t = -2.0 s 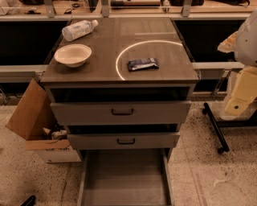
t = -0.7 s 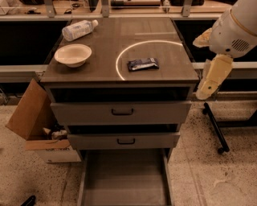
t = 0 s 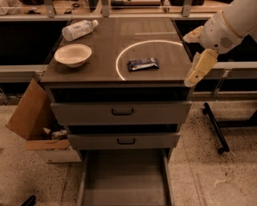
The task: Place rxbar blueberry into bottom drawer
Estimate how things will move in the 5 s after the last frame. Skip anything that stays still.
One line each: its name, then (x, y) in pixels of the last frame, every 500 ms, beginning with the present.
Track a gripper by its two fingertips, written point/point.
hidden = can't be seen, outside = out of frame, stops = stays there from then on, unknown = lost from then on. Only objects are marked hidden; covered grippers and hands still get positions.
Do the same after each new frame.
dark blue RXBAR blueberry bar: (143, 64) (143, 64) (143, 64) (143, 64) (143, 64) (143, 64) (143, 64) (143, 64) (147, 58) (152, 63) (150, 65)
robot gripper with yellow fingers: (187, 84)/(184, 39) (173, 79)/(170, 40) (162, 76)/(161, 42) (152, 76)/(154, 44) (146, 75)/(150, 46) (143, 74)/(147, 49) (141, 73)/(143, 56) (144, 68)/(145, 57) (148, 62)/(149, 51) (153, 67)/(153, 55) (151, 70)/(151, 57)

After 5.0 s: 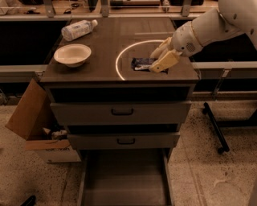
dark blue RXBAR blueberry bar: (150, 65) (153, 84) (156, 105) (155, 111) (155, 117) (150, 132) (147, 142) (147, 146) (149, 154) (150, 163) (148, 167)
robot gripper with yellow fingers: (151, 70)/(151, 57) (154, 90)/(155, 77) (157, 111)/(159, 97) (156, 117)/(158, 104) (155, 123)/(157, 110) (150, 138)/(153, 126) (147, 147)/(149, 136) (147, 152)/(149, 141) (148, 160)/(151, 149) (149, 168)/(152, 158) (148, 172)/(150, 162)

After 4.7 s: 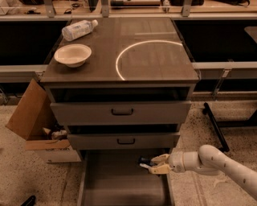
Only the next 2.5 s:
dark blue RXBAR blueberry bar: (150, 165) (147, 168) (143, 171) (140, 173) (138, 179) (137, 184)
robot gripper with yellow fingers: (150, 171)/(152, 161) (147, 173)/(149, 163) (143, 176)/(145, 166) (140, 178)/(142, 169) (138, 179)/(142, 168) (137, 179)/(142, 166)

